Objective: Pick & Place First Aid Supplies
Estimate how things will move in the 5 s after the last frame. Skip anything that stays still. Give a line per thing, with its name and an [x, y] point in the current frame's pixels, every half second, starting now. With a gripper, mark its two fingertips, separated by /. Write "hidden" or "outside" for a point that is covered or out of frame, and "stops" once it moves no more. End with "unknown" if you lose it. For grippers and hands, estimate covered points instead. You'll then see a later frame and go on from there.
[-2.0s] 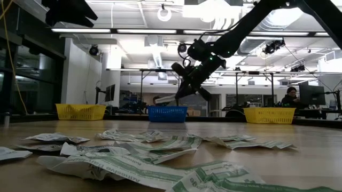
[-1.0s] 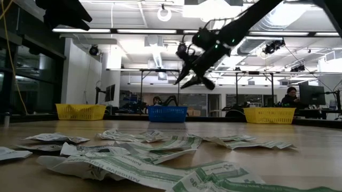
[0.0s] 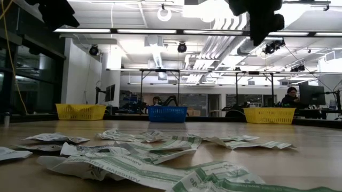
green and white bandage packet: hidden hidden hidden hidden hidden hidden [329, 144] [277, 106] [225, 68] [184, 56] [169, 73]
robot's left gripper: [79, 15]/[74, 2] [79, 15]/[75, 2] [80, 16]/[77, 3] [80, 16]/[78, 4] [81, 16]/[78, 4] [80, 16]/[78, 4] [78, 20]/[77, 8] [77, 21]/[76, 9] [85, 29]/[86, 19] [94, 22]/[96, 15] [85, 4]/outside
robot's right gripper: [254, 40]/[257, 45] [292, 31]/[281, 39] outside/[317, 81] outside outside outside outside outside [233, 66]/[233, 66] [192, 53]/[192, 53] [175, 75]/[175, 75]

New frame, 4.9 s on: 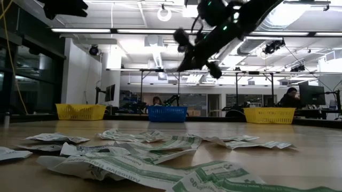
green and white bandage packet: [170, 69] [162, 90] [165, 96] hidden hidden hidden hidden hidden hidden hidden hidden
robot's left gripper: [88, 7]/outside [80, 1]/outside outside outside outside [79, 1]/outside [78, 6]/outside [78, 6]/outside [76, 6]/outside [73, 6]/outside [70, 8]/outside
robot's right gripper: [178, 70]/[178, 70] [166, 90]/[166, 90] [170, 93]/[171, 94] [166, 91]/[172, 95] [174, 76]/[180, 81] [205, 88]/[213, 92] [224, 93]/[235, 100] [233, 99]/[247, 109] [248, 112]/[263, 121] [243, 139]/[261, 150] [244, 145]/[258, 152]

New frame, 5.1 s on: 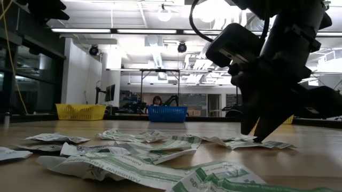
green and white bandage packet: [224, 138] [220, 135] [205, 118] [194, 102] [183, 85] [180, 85] [167, 97] [169, 101] hidden hidden hidden
robot's left gripper: [69, 10]/outside [68, 12]/[65, 2] [67, 11]/[63, 0] [66, 11]/outside [73, 7]/outside [79, 4]/outside [79, 4]/outside [79, 4]/outside [79, 3]/outside [76, 4]/outside [78, 9]/outside
robot's right gripper: [249, 147]/[259, 152] [257, 150]/[257, 150] [225, 99]/[225, 99] [188, 73]/[188, 73] [181, 73]/[181, 73] [185, 84]/[185, 84] [176, 94]/[176, 94] [175, 92]/[175, 92] [174, 86]/[178, 92] [190, 75]/[195, 80] [217, 69]/[225, 74]

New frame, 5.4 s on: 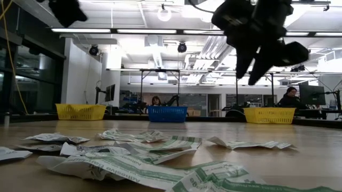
green and white bandage packet: [251, 144] [251, 144] [251, 144] [250, 141] [247, 134] [249, 131] [253, 131] [254, 132] stops
robot's left gripper: [87, 9]/outside outside [211, 15]/[212, 14] [226, 83]/[227, 83] [226, 96]/[226, 96] [212, 137]/[212, 137] [213, 139]/[213, 139] [216, 137]/[216, 137] [216, 137]/[216, 137] [216, 137]/[216, 137] [216, 135]/[217, 135]
robot's right gripper: [240, 77]/[250, 83] [280, 86]/[291, 93] [321, 84]/[327, 90] [337, 90]/[340, 92] [335, 88]/[337, 90] [321, 72]/[323, 75] [295, 73]/[311, 98] [288, 107]/[311, 135] [267, 114]/[289, 138] [269, 118]/[283, 133] [277, 126]/[277, 127]

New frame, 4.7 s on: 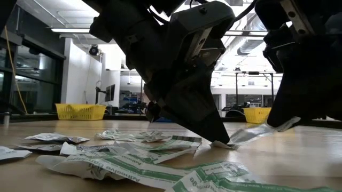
green and white bandage packet: [255, 133] [257, 132] [249, 118] [215, 79] [183, 51] [171, 56] [165, 79] [163, 98] [168, 104] [169, 106] hidden
robot's left gripper: [216, 138]/[216, 138] [213, 117]/[216, 115] [172, 34]/[173, 30] [117, 7]/[117, 4] [88, 18]/[87, 15] [74, 14]/[72, 10] [74, 14]/[73, 11] [77, 18]/[77, 15] [78, 21]/[79, 18] [77, 21]/[77, 18] [72, 20]/[71, 16]
robot's right gripper: [273, 123]/[275, 126] [278, 127]/[278, 127] [273, 116]/[273, 116] [232, 67]/[232, 67] [190, 48]/[190, 48] [183, 49]/[183, 49] [171, 79]/[171, 79] [171, 98]/[171, 98] [172, 100]/[173, 101] [175, 95]/[181, 101] [189, 78]/[196, 84]

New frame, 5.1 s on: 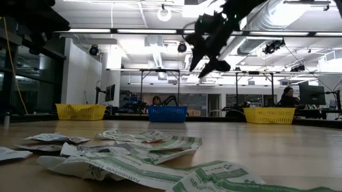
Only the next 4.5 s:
green and white bandage packet: [131, 136] [131, 136] [131, 136] [131, 136] [131, 136] [131, 136] [136, 131] [142, 126] [152, 136] [154, 136]
green and white bandage packet: [140, 134] [140, 134] [140, 134] [140, 134] [140, 134] [140, 134] [141, 130] [141, 127] [137, 131] [145, 115]
green and white bandage packet: [166, 144] [166, 144] [166, 144] [166, 144] [166, 144] [166, 144] [169, 144] [172, 145] [175, 145] [175, 145]
robot's left gripper: [70, 20]/[69, 16] [60, 18]/[58, 13] [68, 29]/[67, 24] [102, 47]/[101, 40] [112, 79]/[112, 73] [111, 84]/[111, 78] [105, 90]/[106, 85] [103, 92]/[104, 87] [99, 82]/[98, 77] [88, 62]/[87, 58]
robot's right gripper: [190, 72]/[198, 79] [187, 54]/[194, 63] [191, 53]/[203, 64] [203, 71]/[218, 81] [168, 85]/[186, 96] [153, 114]/[172, 123] [140, 129]/[160, 139] [157, 139]/[157, 139] [158, 131]/[158, 131] [161, 101]/[161, 101]

